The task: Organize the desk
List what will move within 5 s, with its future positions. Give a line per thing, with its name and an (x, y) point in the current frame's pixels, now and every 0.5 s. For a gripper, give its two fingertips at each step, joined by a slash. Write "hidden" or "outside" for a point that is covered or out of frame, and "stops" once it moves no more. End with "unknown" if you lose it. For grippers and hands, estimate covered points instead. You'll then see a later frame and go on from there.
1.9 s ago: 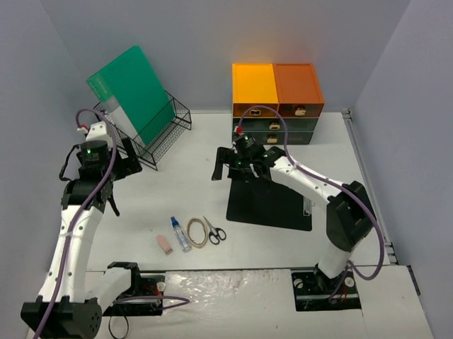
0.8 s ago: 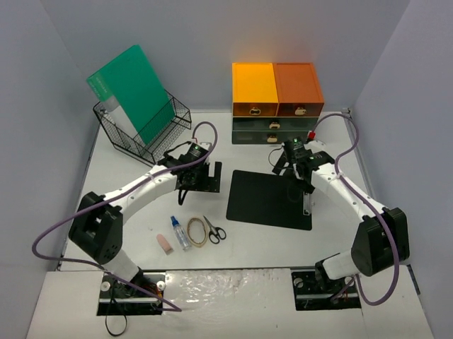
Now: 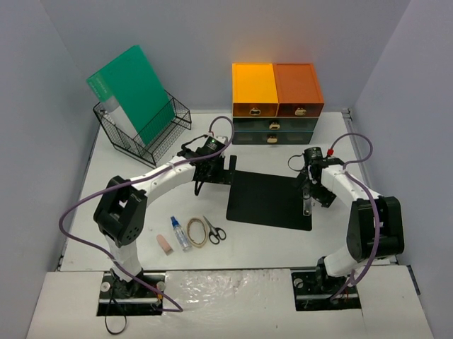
black clipboard: (270, 200) (270, 200) (270, 200) (270, 200) (270, 199) (271, 199) (263, 193) (249, 180) (243, 188) (244, 194) (236, 185)
robot's left gripper: (210, 181)/(232, 183) (211, 180)/(233, 183) (211, 181)/(233, 185) (211, 181)/(233, 185) (210, 181)/(232, 185) (209, 180)/(231, 185) (205, 178)/(227, 184) (198, 176)/(220, 181) (196, 177)/(218, 184) (215, 180)/(233, 196) (226, 192)/(240, 213)
robot's right gripper: (302, 191)/(322, 204) (305, 201)/(317, 209) (309, 198)/(319, 204) (311, 202)/(318, 208) (311, 199)/(314, 201) (310, 196)/(312, 197) (300, 190)/(302, 191) (284, 189)/(285, 189) (282, 196)/(283, 196) (281, 194)/(281, 194) (274, 185)/(275, 185)

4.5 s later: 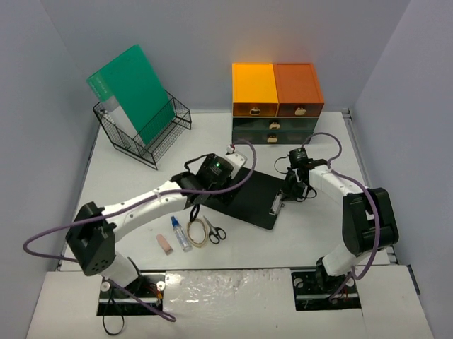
black clipboard: (244, 194) (236, 185) (234, 185) (232, 189) (230, 193) (227, 197) (226, 200) stops
robot's left gripper: (210, 179)/(229, 194) (225, 191)/(240, 211) (241, 200)/(251, 220) (256, 208)/(270, 225) (257, 215)/(270, 229) (252, 216)/(264, 228) (242, 206)/(254, 217) (202, 174)/(221, 183) (194, 175)/(215, 183) (188, 176)/(209, 183) (187, 177)/(209, 184)
robot's right gripper: (282, 198)/(283, 198) (275, 185)/(276, 185) (273, 185)/(273, 186) (273, 188)/(273, 188) (270, 190)/(271, 190) (268, 192)/(268, 192) (267, 194)/(267, 194) (268, 193)/(275, 196) (271, 207)/(277, 209) (261, 207)/(267, 209) (261, 206)/(268, 209)

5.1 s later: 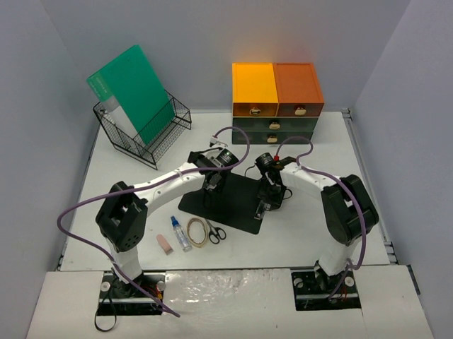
black clipboard: (224, 201) (222, 200) (222, 200) (219, 193) (214, 181) (210, 177) (210, 177) (210, 179) (212, 180) stops
robot's left gripper: (187, 178)/(209, 185) (186, 177)/(208, 183) (186, 176)/(207, 183) (189, 170)/(211, 180) (205, 180)/(225, 197) (214, 202)/(229, 221) (219, 214)/(227, 229) (229, 220)/(231, 233) (237, 219)/(233, 229) (244, 215)/(236, 224) (233, 183)/(229, 196)
robot's right gripper: (261, 205)/(269, 208) (258, 201)/(266, 204) (260, 202)/(264, 203) (256, 191)/(260, 193) (253, 183)/(257, 184) (251, 179)/(256, 181) (252, 177)/(256, 178) (253, 178)/(257, 179) (255, 179)/(260, 180) stops

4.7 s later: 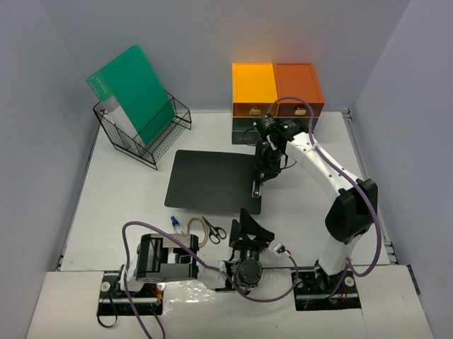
black clipboard: (214, 182) (215, 179) (215, 176) (214, 170) (214, 165) (208, 151) (210, 146) (217, 147) stops
robot's left gripper: (242, 209)/(235, 219) (234, 180)/(231, 192) (234, 188)/(234, 188) (234, 188)/(234, 188) (233, 176)/(233, 176) (225, 158)/(225, 158) (226, 156)/(226, 156) (233, 155)/(233, 155) (237, 157)/(237, 157) (237, 156)/(239, 158) (239, 154)/(239, 156)
robot's right gripper: (256, 179)/(261, 180) (257, 177)/(262, 178) (257, 175)/(262, 176) (251, 171)/(269, 175) (259, 156)/(278, 166) (250, 134)/(263, 145) (245, 129)/(255, 138) (246, 131)/(252, 136) (245, 136)/(245, 137) (244, 136)/(245, 136) (241, 134)/(241, 135)

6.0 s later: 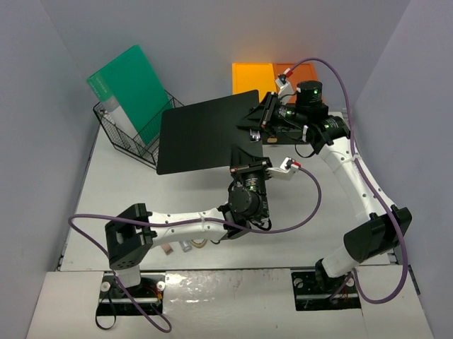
black clipboard: (210, 132) (210, 126) (203, 115) (198, 111) (185, 108) (156, 81) (153, 93) (157, 99) (158, 86) (160, 72) (159, 82)
robot's left gripper: (232, 144)/(232, 144) (231, 139)/(231, 139) (215, 127)/(215, 127) (212, 125)/(212, 125) (197, 122)/(197, 122) (160, 74)/(160, 74) (148, 78)/(148, 78) (156, 75)/(156, 75) (163, 59)/(163, 59) (162, 48)/(162, 48) (158, 69)/(158, 69)
robot's right gripper: (238, 124)/(238, 125) (238, 120)/(238, 120) (231, 115)/(240, 123) (234, 109)/(247, 119) (273, 87)/(289, 100) (269, 126)/(286, 139) (271, 131)/(289, 143) (269, 134)/(288, 145) (268, 147)/(287, 157) (267, 157)/(286, 166) (265, 160)/(284, 169)

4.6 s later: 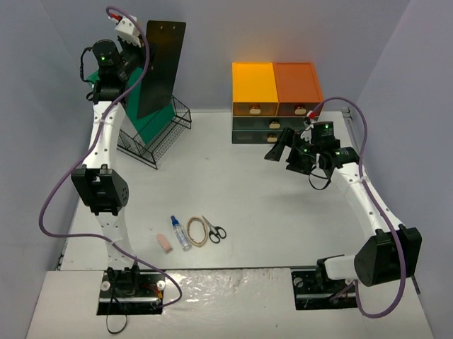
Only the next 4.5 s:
black clipboard: (160, 69) (159, 89) (162, 100) (161, 104) (158, 104) (158, 105) (158, 106) (155, 110) (153, 112) (153, 113)
green plastic folder: (133, 95) (133, 95) (134, 95) (135, 96) (136, 96) (140, 96) stops
robot's left gripper: (157, 46)/(157, 46) (159, 74)/(159, 74) (160, 81)/(160, 81) (154, 87)/(154, 87) (150, 89)/(150, 89) (143, 90)/(143, 90) (144, 89)/(144, 89) (147, 105)/(161, 107) (128, 110)/(148, 110) (118, 151)/(140, 145)
robot's right gripper: (266, 158)/(286, 167) (264, 160)/(284, 170) (264, 161)/(283, 170) (261, 164)/(280, 172) (259, 170)/(278, 178) (259, 177)/(279, 184) (254, 180)/(273, 186) (249, 182)/(269, 188) stops

